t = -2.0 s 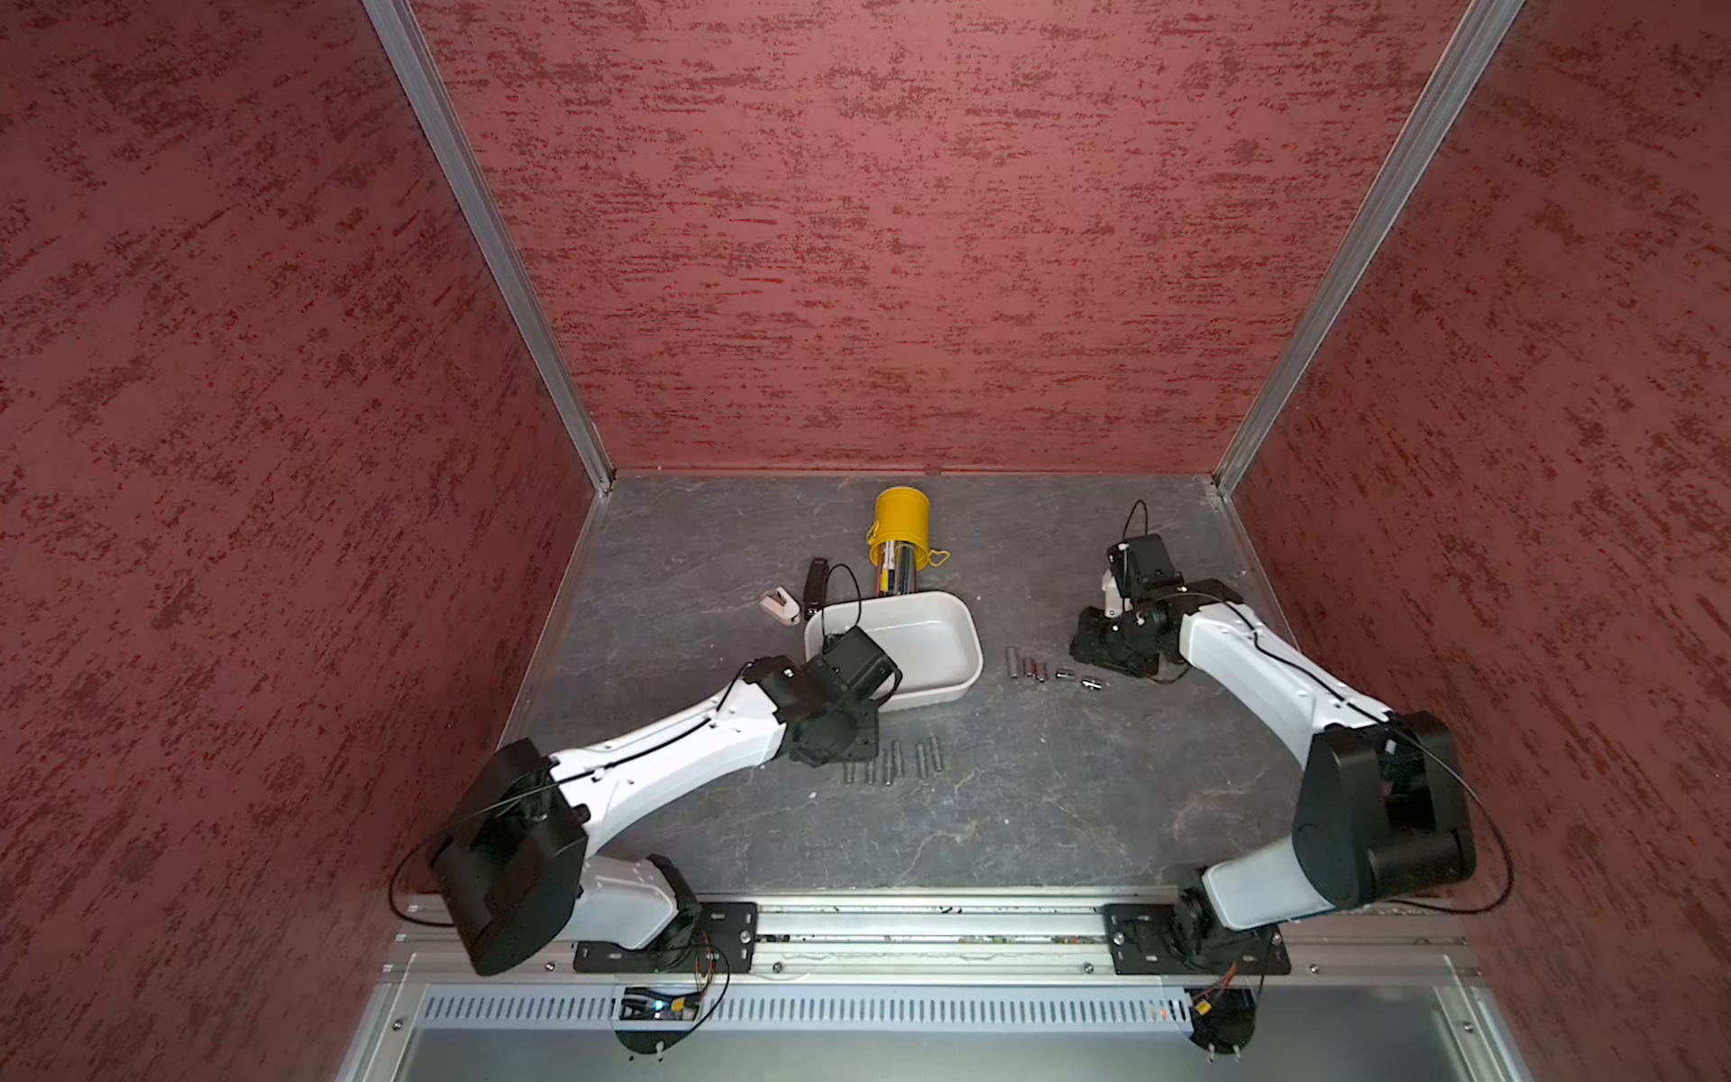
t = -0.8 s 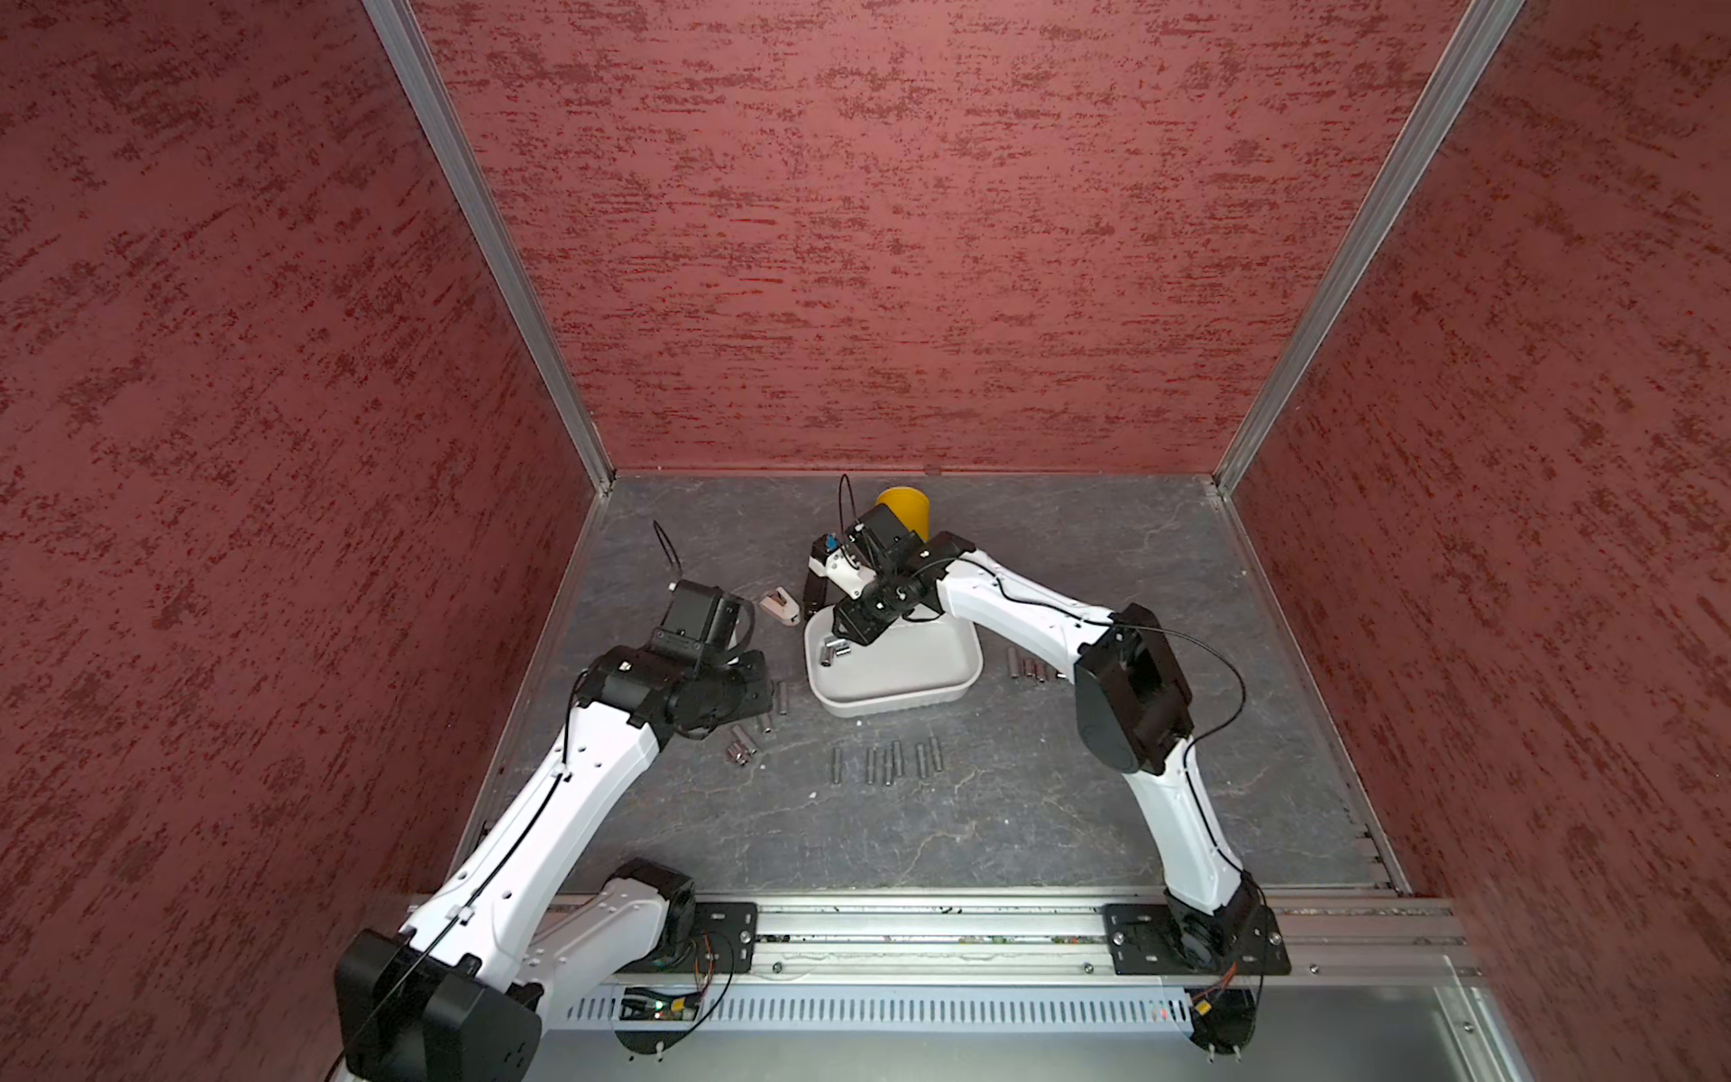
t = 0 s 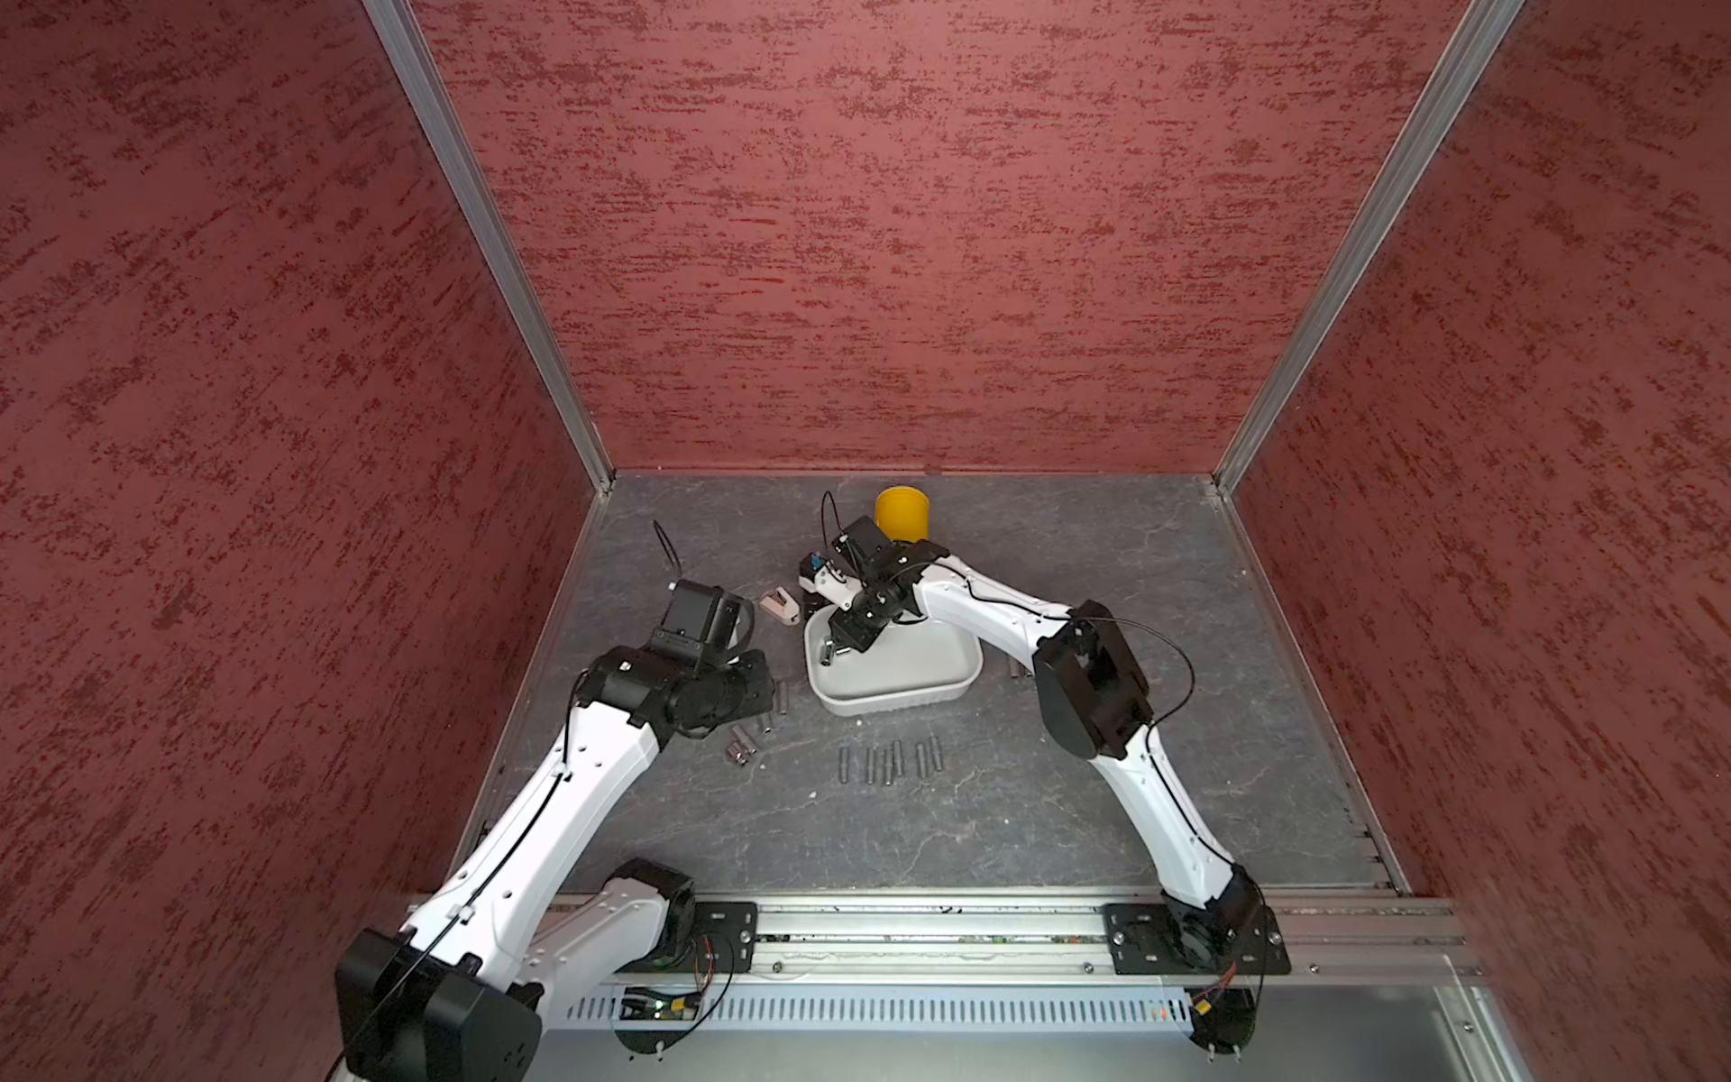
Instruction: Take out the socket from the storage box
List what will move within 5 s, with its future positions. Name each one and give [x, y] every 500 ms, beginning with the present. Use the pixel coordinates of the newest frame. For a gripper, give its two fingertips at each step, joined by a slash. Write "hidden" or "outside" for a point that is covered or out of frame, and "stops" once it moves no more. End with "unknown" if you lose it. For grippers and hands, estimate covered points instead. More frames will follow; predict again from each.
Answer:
silver metal socket: [838, 638] [847, 646] hidden hidden hidden [1114, 698] stops
robot's left gripper: [745, 695]/[772, 687] [746, 694]/[773, 686] [748, 693]/[775, 686] [764, 697]/[791, 690] [779, 695]/[805, 690] [778, 694]/[804, 689] [777, 694]/[804, 688] [777, 694]/[804, 689] [814, 649]/[843, 646] stops
robot's right gripper: [837, 639]/[848, 626] [842, 643]/[850, 633] [847, 636]/[856, 630] [944, 608]/[955, 606] [1114, 671]/[1127, 674] [1119, 703]/[1131, 707] [1112, 702]/[1132, 708] [1110, 701]/[1134, 709] [1112, 670]/[1138, 679] [1105, 673]/[1130, 682] [1100, 672]/[1124, 680]

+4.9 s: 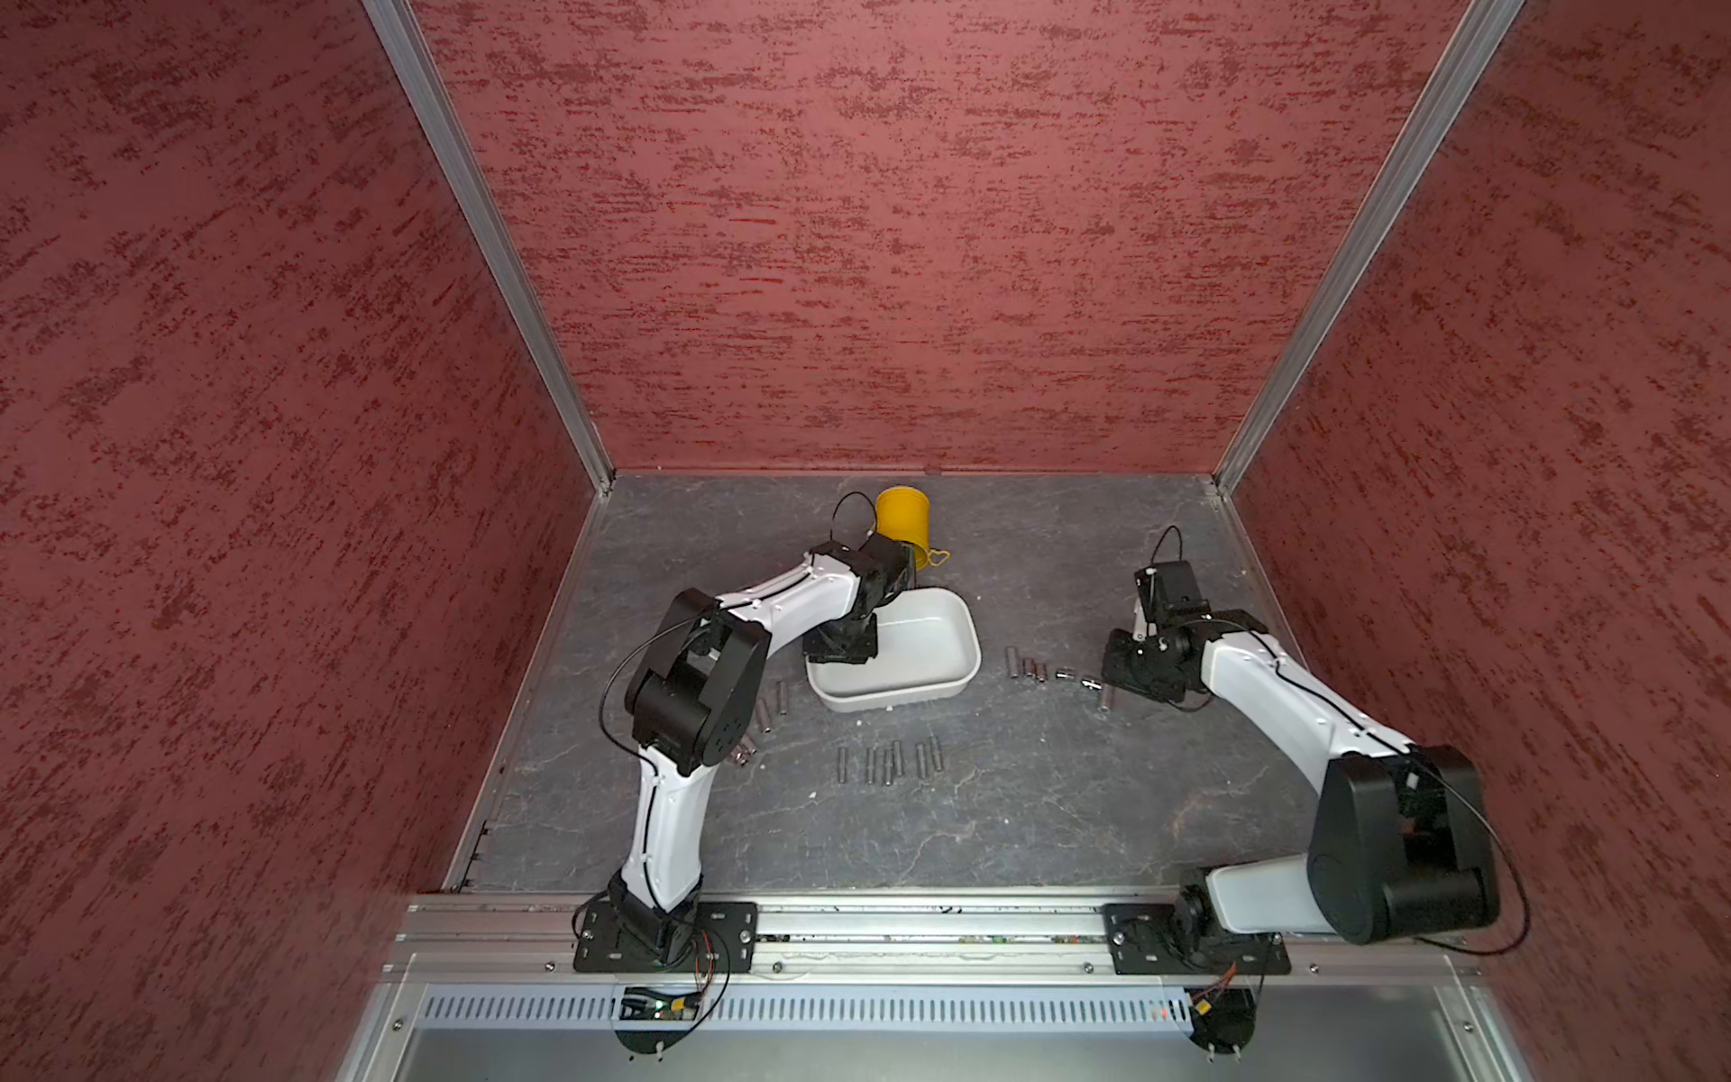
robot's left gripper: [821, 658]/[843, 658] [827, 655]/[848, 653] [832, 644]/[854, 639] [842, 636]/[853, 633] [828, 643]/[840, 641] [733, 715]/[748, 708] [701, 784]/[714, 774] [711, 775]/[724, 766] [708, 777]/[726, 764] [705, 771]/[724, 756] [717, 724]/[739, 709]
robot's right gripper: [1101, 672]/[1126, 681] [1099, 672]/[1122, 680] [1096, 672]/[1119, 680] [1094, 672]/[1117, 681] [1091, 672]/[1114, 680] [1087, 668]/[1109, 677] [1084, 667]/[1106, 675] [1083, 665]/[1105, 674] [1083, 666]/[1105, 674] [1083, 666]/[1105, 674] [1068, 653]/[1091, 660]

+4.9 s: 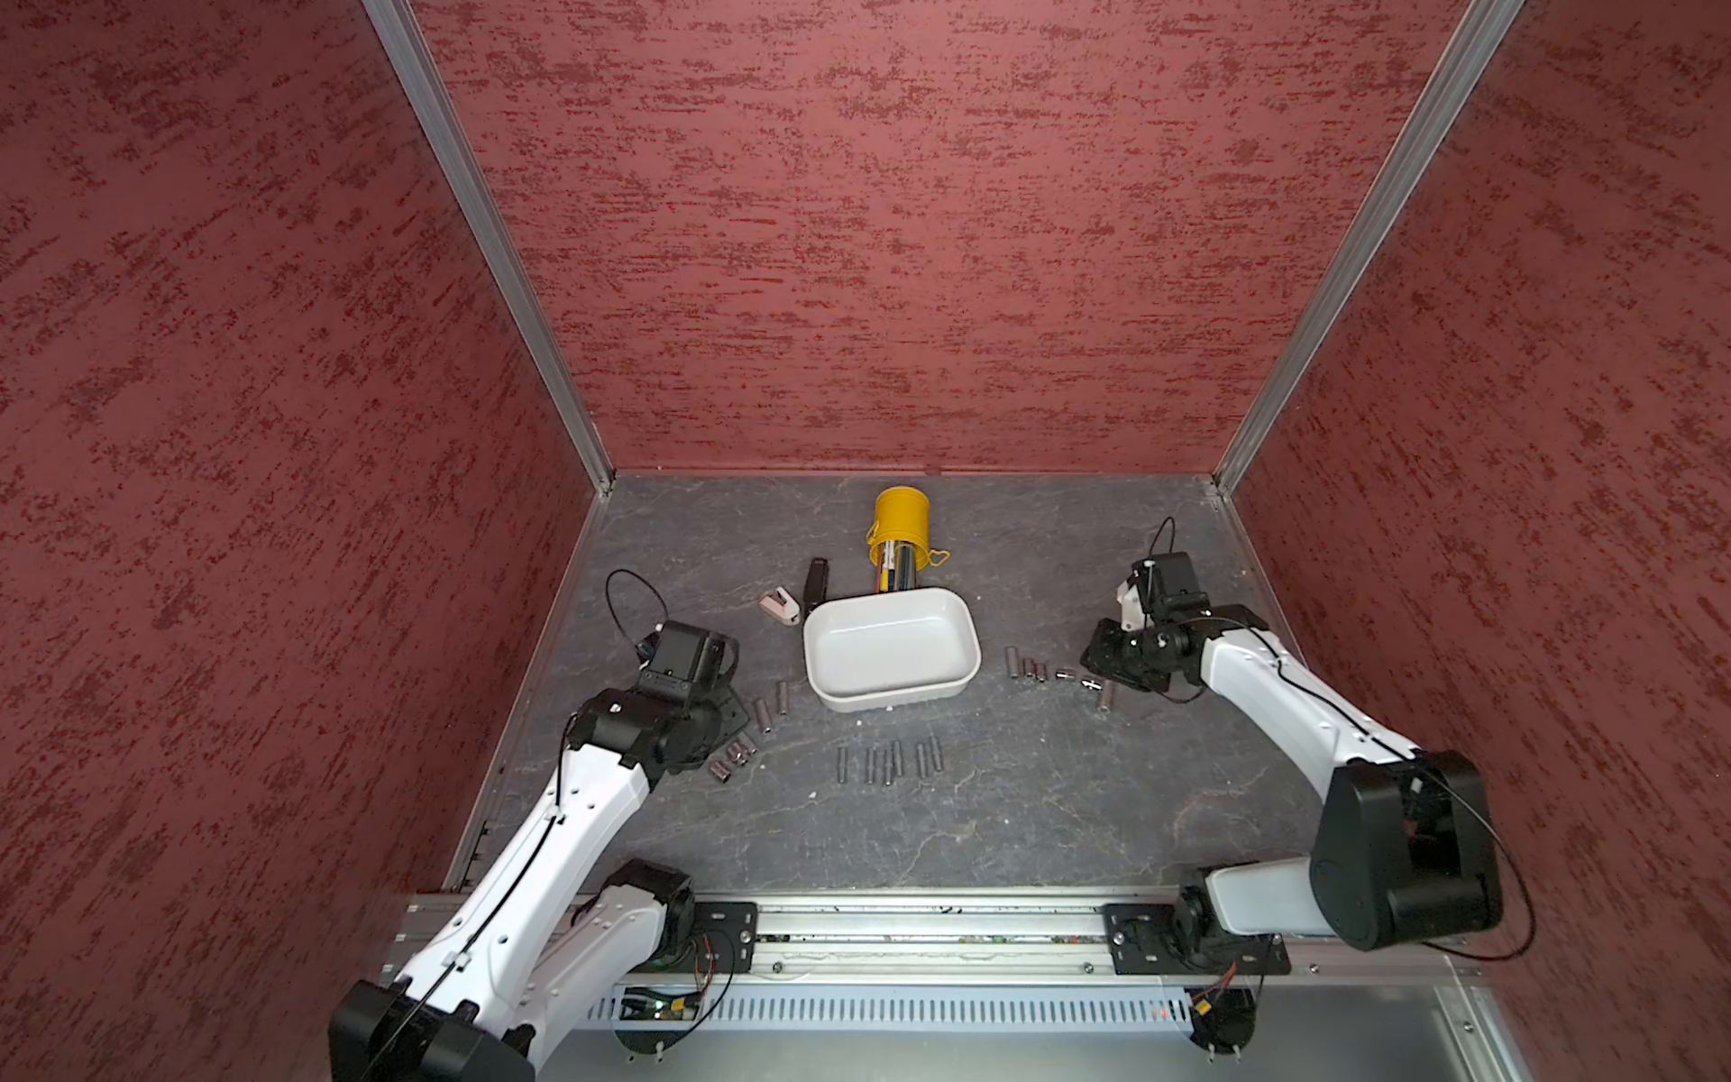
silver metal socket: hidden hidden hidden hidden [865, 671] [882, 636] stops
robot's left gripper: [712, 728]/[732, 713] [734, 696]/[756, 684] [737, 694]/[761, 685] [737, 691]/[761, 682] [735, 689]/[758, 679] stops
robot's right gripper: [1080, 661]/[1102, 669] [980, 628]/[1008, 631] [944, 610]/[973, 608] [959, 636]/[973, 634] [966, 640]/[969, 640] [978, 654]/[981, 655] [978, 652]/[981, 652] [972, 648]/[981, 649] [966, 636]/[991, 638] [890, 621]/[924, 619] [856, 629]/[891, 626]

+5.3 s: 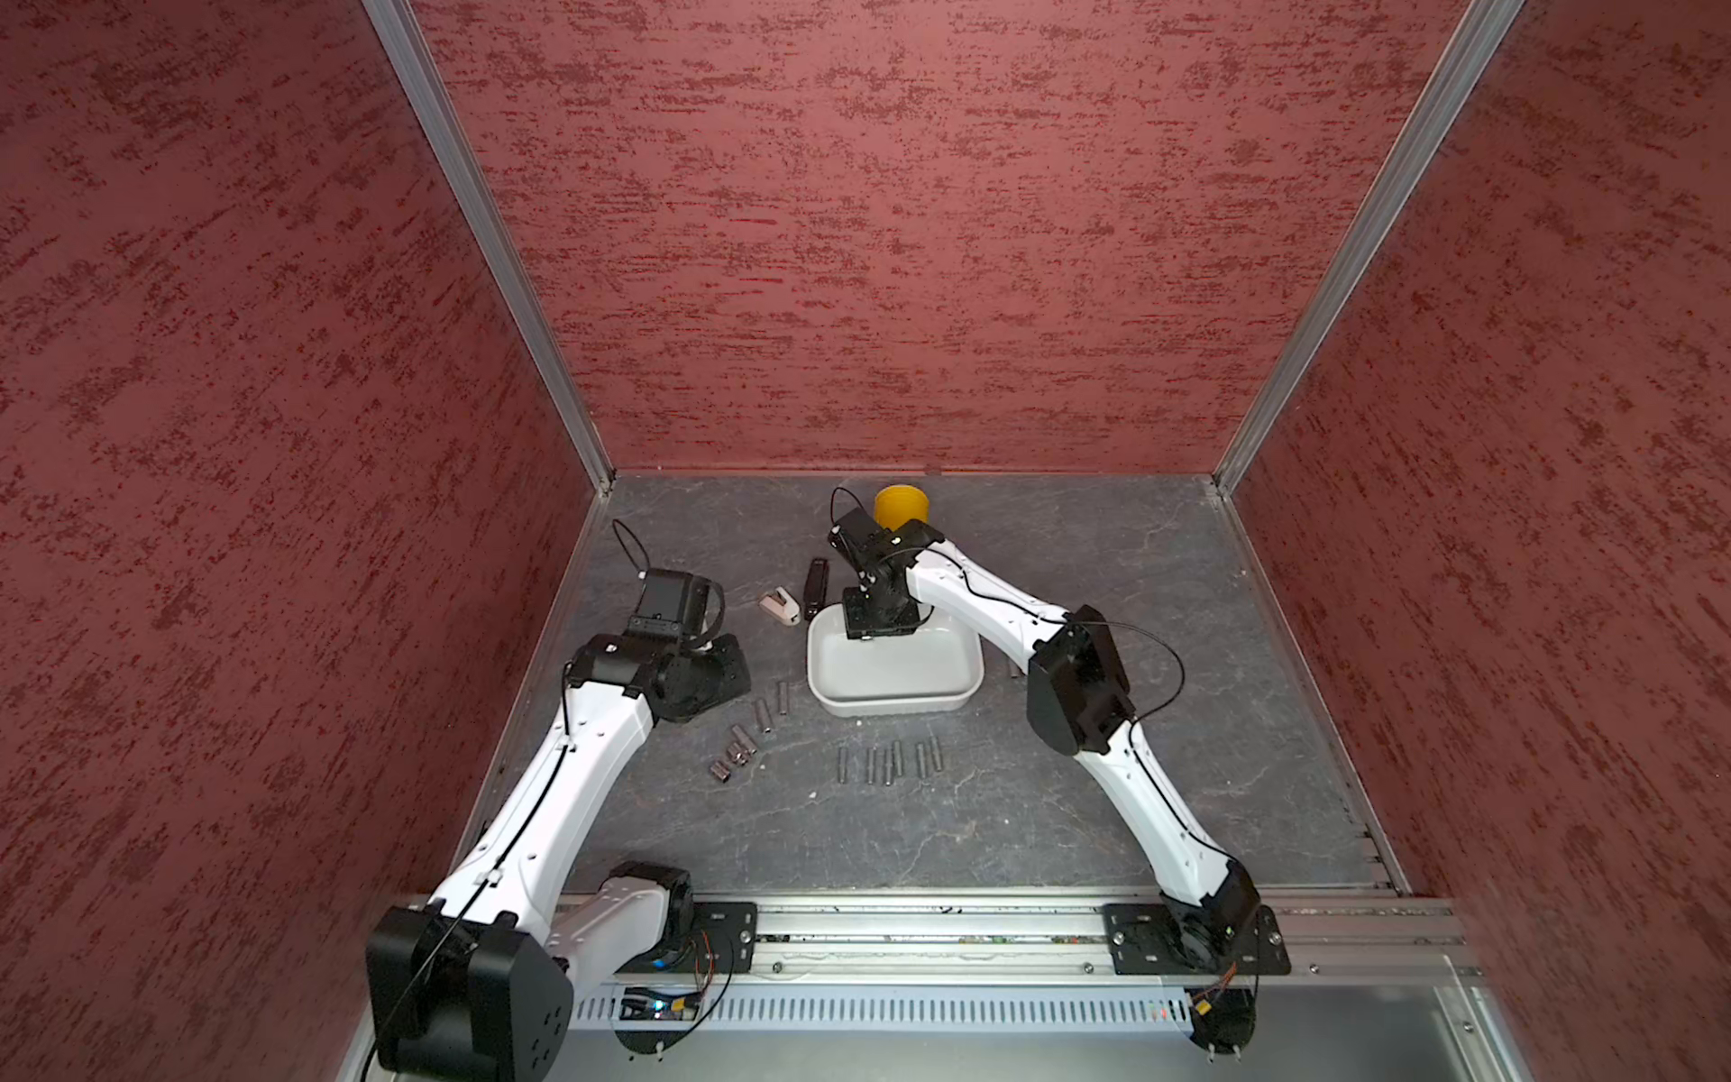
robot's left gripper: [721, 686]/[746, 674] [721, 687]/[746, 675] [720, 687]/[746, 675] [694, 685]/[719, 671] [652, 682]/[674, 664] [655, 684]/[677, 665] [655, 681]/[678, 663] [656, 681]/[678, 663] [656, 683]/[679, 664] [659, 682]/[682, 663] [652, 620]/[708, 581]
robot's right gripper: [855, 633]/[887, 630] [857, 636]/[881, 634] [863, 636]/[875, 635] [850, 618]/[862, 616] [783, 644]/[792, 636] [773, 701]/[777, 690] [768, 707]/[769, 692] [765, 710]/[765, 695] [765, 715]/[764, 693] [762, 720]/[763, 690] [809, 579]/[842, 532]

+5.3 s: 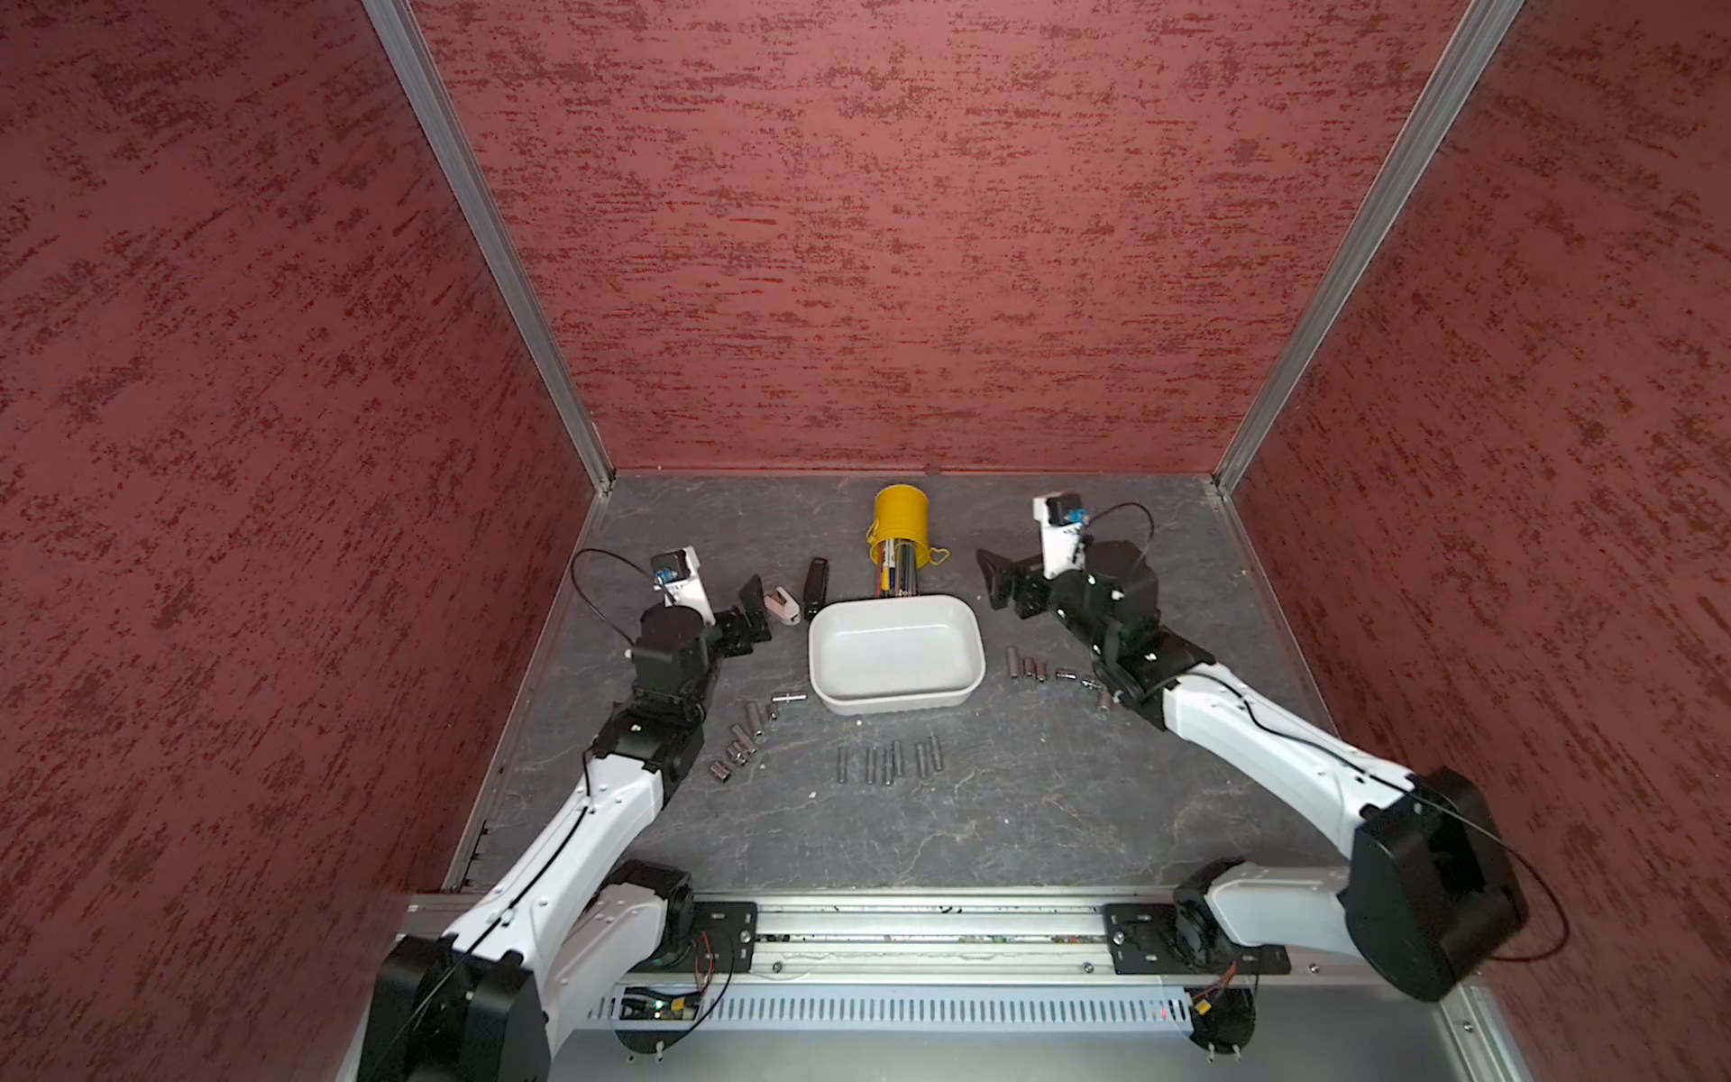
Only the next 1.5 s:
robot's left gripper: [688, 591]/[756, 578] [645, 632]/[712, 617] [678, 616]/[740, 612] [680, 598]/[742, 596]
robot's right gripper: [975, 555]/[1034, 537] [1103, 604]/[1173, 613] stops

